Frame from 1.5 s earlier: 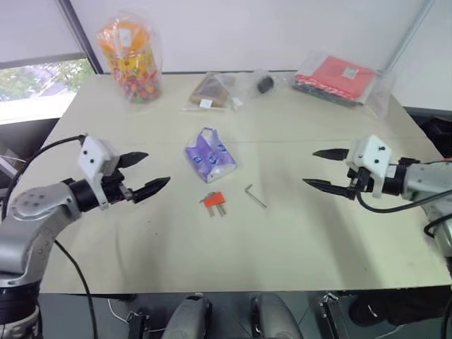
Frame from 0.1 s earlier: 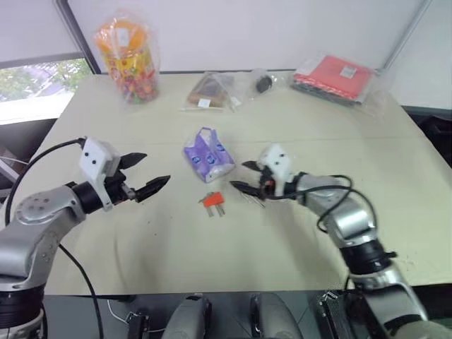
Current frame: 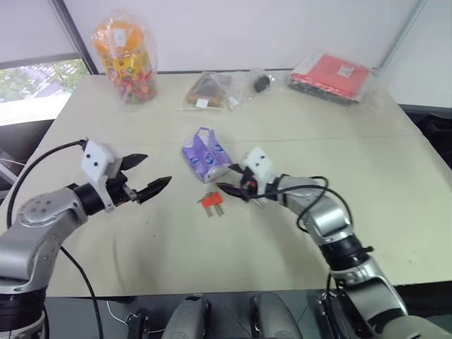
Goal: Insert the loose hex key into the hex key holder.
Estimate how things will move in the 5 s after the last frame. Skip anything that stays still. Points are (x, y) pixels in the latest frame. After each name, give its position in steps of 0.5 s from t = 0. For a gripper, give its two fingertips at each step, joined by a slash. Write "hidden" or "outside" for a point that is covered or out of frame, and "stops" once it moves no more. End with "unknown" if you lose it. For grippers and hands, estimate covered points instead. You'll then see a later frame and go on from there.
purple tissue pack: (210, 157) (207, 153) (204, 149) (213, 140) (326, 105) (408, 124) (415, 161) (416, 171) stops
left gripper: (148, 155)/(172, 177) (149, 158)/(173, 179) (150, 161)/(174, 182) (150, 161)/(174, 182) (162, 160)/(184, 181) (164, 160)/(186, 181) (166, 160)/(188, 181) (168, 160)/(189, 181) (168, 158)/(190, 179) (166, 157)/(189, 178) (164, 156)/(187, 177)
right gripper: (227, 166)/(215, 184) (221, 164)/(213, 176) (215, 163)/(211, 168) (218, 153)/(215, 156) (321, 123)/(317, 125) (394, 136)/(390, 138) (418, 161)/(412, 163) (425, 139)/(379, 145) (350, 144)/(307, 152) (273, 164)/(258, 184) (224, 175)/(226, 205)

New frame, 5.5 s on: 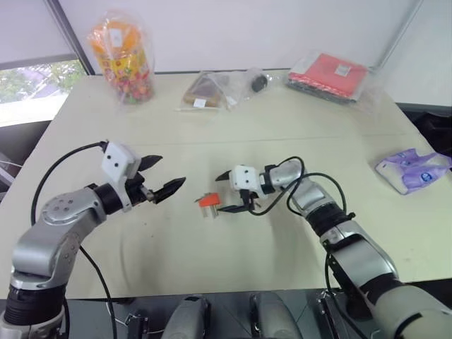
orange hex key holder: (209, 202) (207, 203) (204, 202) (225, 171) (223, 130) (217, 114) (214, 118) (215, 119) (217, 119) (216, 119) (208, 123)
left gripper: (163, 157)/(186, 177) (162, 158)/(185, 178) (162, 159)/(186, 179) (164, 141)/(188, 162) (190, 114)/(210, 134) (208, 102)/(227, 122) (212, 103)/(228, 122) (219, 111)/(228, 120) (223, 114)/(227, 119) (222, 114)/(227, 118) (214, 120)/(218, 124)
right gripper: (215, 180)/(216, 210) (213, 183)/(214, 210) (210, 193)/(210, 206) (229, 162)/(231, 174) (230, 120)/(231, 134) (227, 103)/(227, 119) (224, 107)/(224, 124) (224, 107)/(224, 124) (226, 106)/(226, 123) (226, 99)/(224, 130) (260, 160)/(244, 186)

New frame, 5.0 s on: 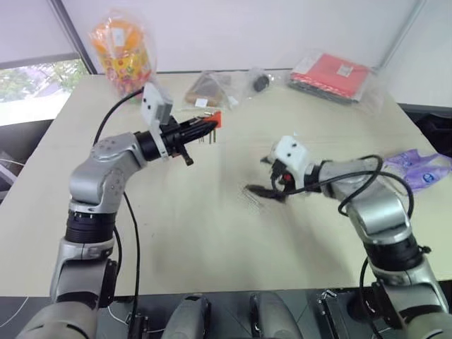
orange hex key holder: (208, 123) (205, 128) (203, 132) (209, 129) (214, 126) (216, 124) (217, 121) (218, 119) stops
silver hex key: (252, 196) (251, 196) (250, 196) (244, 141) (238, 87) (233, 74) (229, 75) (225, 76) stops
left gripper: (214, 120)/(218, 124) (210, 125)/(214, 129) (209, 129)/(213, 132) (214, 126)/(218, 130) (219, 123)/(224, 127) (221, 121)/(225, 124) (222, 117)/(227, 121) (223, 115)/(227, 119) stops
right gripper: (260, 160)/(244, 186) (250, 188)/(240, 203) (241, 197)/(236, 203) (239, 139)/(234, 143) (237, 81)/(232, 83) (233, 67)/(228, 69) (229, 68)/(224, 70) (225, 69)/(220, 71) (222, 70)/(217, 72) stops

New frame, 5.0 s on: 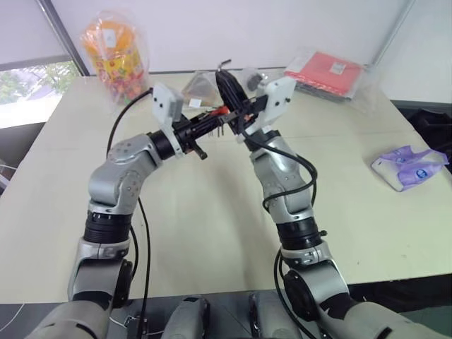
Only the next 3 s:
orange hex key holder: (218, 116) (215, 115) (221, 119) (247, 148) (247, 180) (227, 184) (232, 184)
silver hex key: (222, 76) (222, 83) (232, 115) (256, 144) (255, 180) (236, 183) (241, 184)
left gripper: (222, 113)/(226, 117) (219, 111)/(224, 115) (225, 115)/(230, 119) (249, 143)/(254, 146) (248, 173)/(252, 176) (211, 166)/(220, 172) (176, 160)/(192, 174)
right gripper: (221, 69)/(216, 71) (222, 76)/(216, 79) (259, 115)/(232, 133) (313, 156)/(290, 173) (320, 152)/(295, 171) (313, 147)/(291, 168) (299, 152)/(285, 178)

